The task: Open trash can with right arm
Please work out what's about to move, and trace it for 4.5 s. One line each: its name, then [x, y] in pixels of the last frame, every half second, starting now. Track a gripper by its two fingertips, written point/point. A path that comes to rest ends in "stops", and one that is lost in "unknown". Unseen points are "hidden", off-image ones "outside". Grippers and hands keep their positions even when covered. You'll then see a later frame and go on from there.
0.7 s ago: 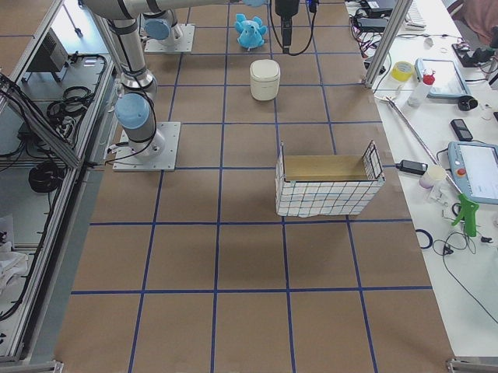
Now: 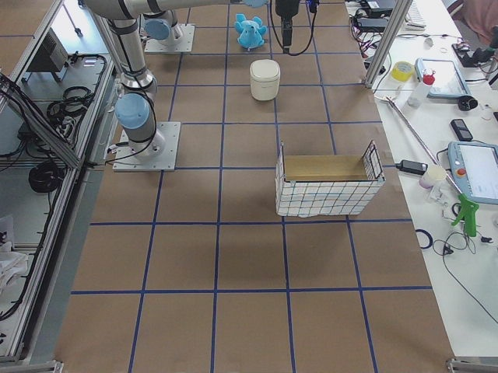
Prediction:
cream trash can lid: [265, 68] [265, 68] [265, 68] [265, 68] [265, 68] [265, 66] [265, 58] stops
black robot gripper: [285, 54]/[287, 54] [279, 58]/[281, 58] [272, 63]/[275, 63] [267, 68]/[269, 68] [265, 73]/[267, 73] [265, 73]/[268, 73] [273, 58]/[276, 58] [278, 54]/[281, 54] [282, 55]/[286, 55] [285, 56]/[288, 56]

